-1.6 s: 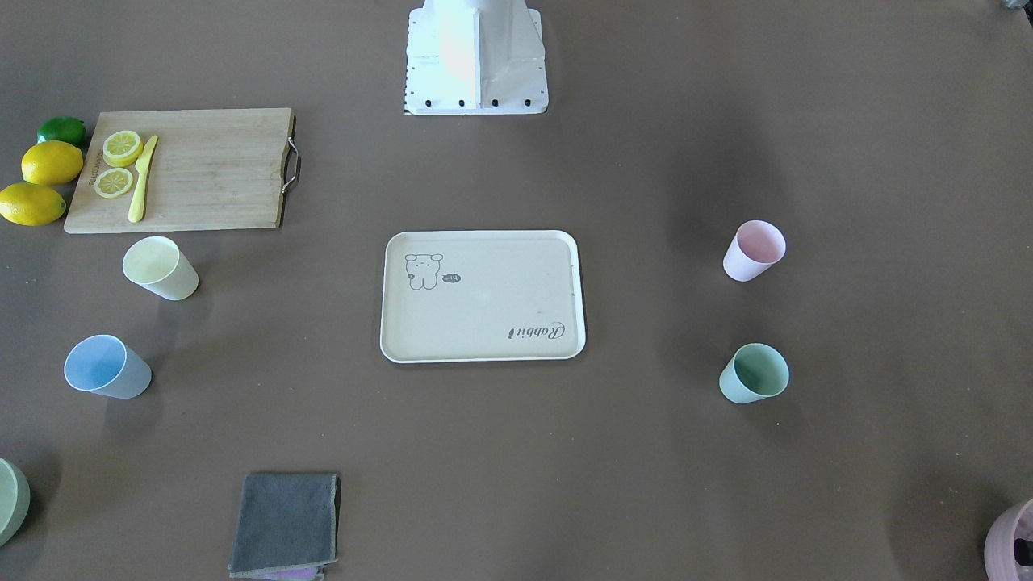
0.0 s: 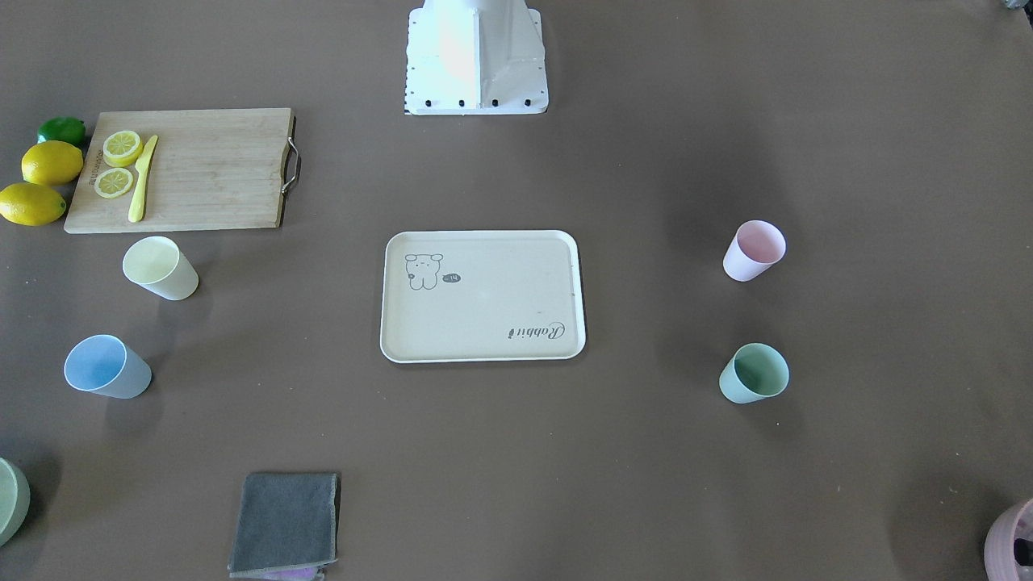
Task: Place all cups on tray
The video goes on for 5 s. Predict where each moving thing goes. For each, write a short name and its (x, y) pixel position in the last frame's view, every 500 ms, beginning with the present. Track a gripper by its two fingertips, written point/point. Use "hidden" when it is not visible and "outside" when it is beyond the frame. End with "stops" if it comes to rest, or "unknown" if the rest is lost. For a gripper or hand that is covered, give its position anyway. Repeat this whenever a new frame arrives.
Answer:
pink cup: (754, 250) (754, 250) (754, 250) (754, 250) (754, 250) (754, 250) (752, 250) (714, 250) (637, 248) (571, 247) (555, 244)
robot's left gripper: outside outside outside/(1016, 230) (931, 248)/(876, 235) (852, 256)/(804, 246) (816, 256)/(777, 248) (793, 258)/(760, 252) (757, 251)/(756, 251) (670, 258)/(668, 257) (586, 246)/(584, 246) (560, 242)/(552, 242)
robot's right gripper: outside outside outside (15, 263)/outside (21, 264)/outside (21, 265)/outside (21, 265)/outside (21, 265)/outside (19, 270)/outside (26, 300)/outside (31, 320)/outside

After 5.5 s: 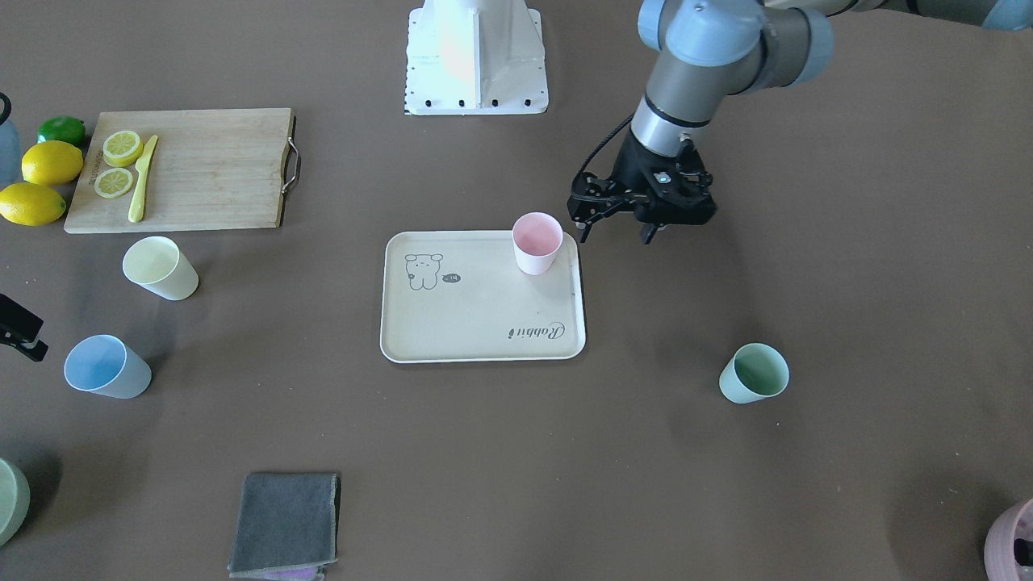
blue cup: (107, 366) (107, 366) (107, 366) (190, 366) (305, 349) (396, 319) (433, 306) stops
green cup: (754, 373) (754, 373) (754, 373) (754, 373) (754, 373) (754, 373) (754, 373) (754, 373) (754, 373) (744, 371) (723, 368)
robot's left gripper: (642, 241)/(585, 239) (749, 242)/(686, 237) (766, 244)/(703, 239) (779, 247)/(716, 241) (871, 264)/(805, 255) (895, 273)/(828, 264) (897, 275)/(830, 267) (891, 313)/(825, 305) (862, 356)/(798, 349) (815, 374)/(759, 367) (767, 372)/(757, 370)
robot's right gripper: (42, 354)/outside (87, 363)/(21, 368) (103, 362)/(67, 363) (162, 365)/(160, 365) (309, 344)/(307, 343) (410, 300)/(408, 300) (423, 299)/(399, 295) (391, 267)/(329, 261) (293, 236)/(226, 232) (257, 230)/(189, 229) (243, 232)/(174, 232)

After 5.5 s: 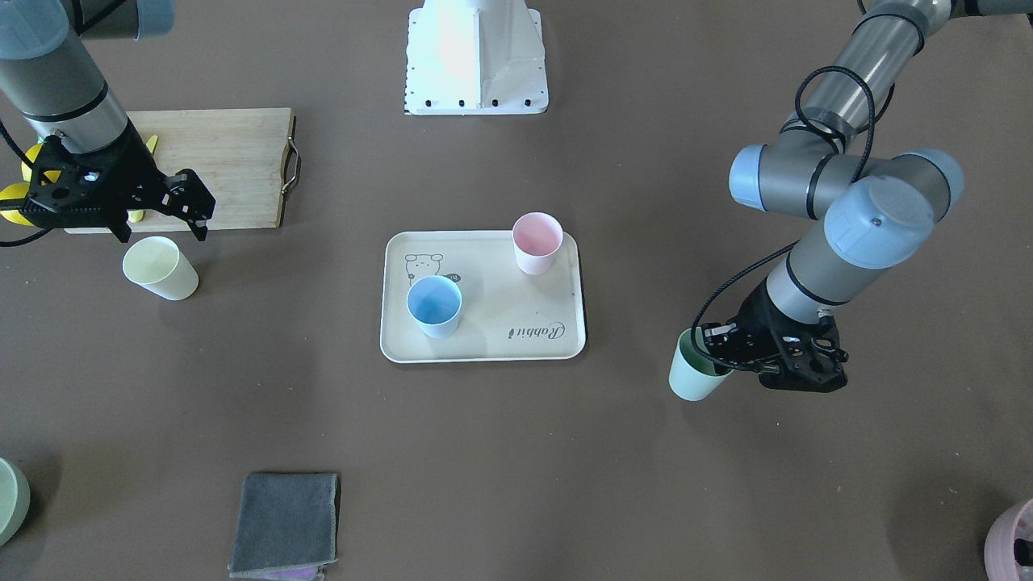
green cup: (700, 365) (605, 336) (569, 323) (547, 315) stops
cream cup: (160, 268) (160, 268) (160, 268) (160, 268) (160, 268) (160, 268) (205, 265) (280, 261) (337, 254) (383, 245) (413, 239)
robot's left gripper: (719, 368)/(717, 368) (625, 337)/(623, 337) (575, 315)/(573, 315) (574, 307)/(539, 307) (663, 308)/(599, 305) (706, 304)/(639, 300) (709, 306)/(642, 301) (726, 310)/(659, 304) (840, 328)/(770, 317) (908, 329)/(836, 317) (920, 325)/(848, 314)
robot's right gripper: (201, 236)/(130, 238) (157, 237)/(88, 243) (133, 233)/(64, 240) (129, 238)/(61, 243) (130, 252)/(63, 256) (147, 270)/(93, 274) (167, 273)/(149, 274) (243, 276)/(241, 276) (352, 239)/(350, 239) (392, 230)/(389, 230) (409, 234)/(363, 232)

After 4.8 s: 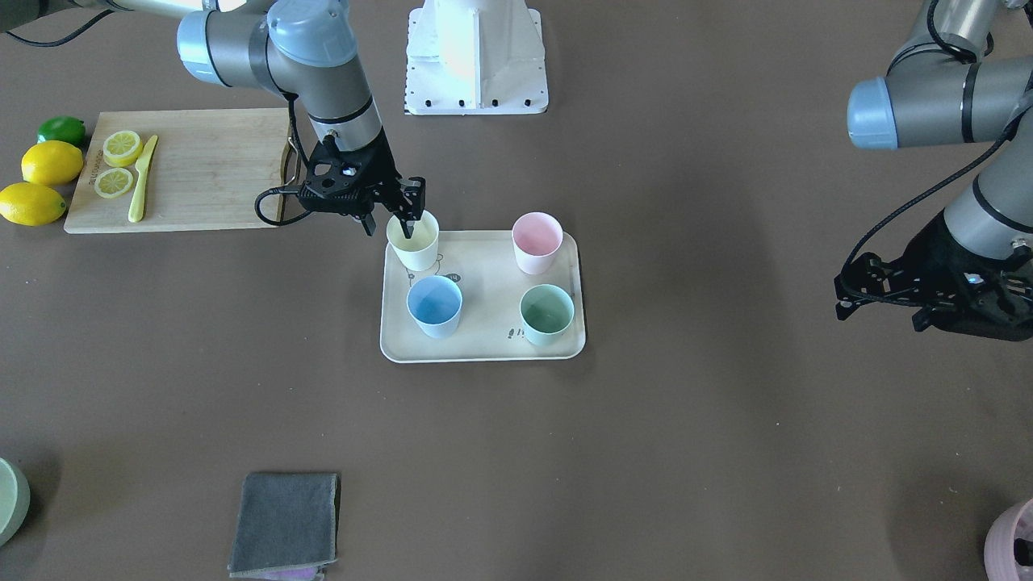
robot's left gripper: (913, 326)/(842, 314) (1011, 319)/(934, 308) outside outside outside outside outside outside outside outside outside
robot's right gripper: (406, 234)/(374, 232) (377, 245)/(318, 243) (186, 278)/(114, 283) outside outside outside outside outside stops

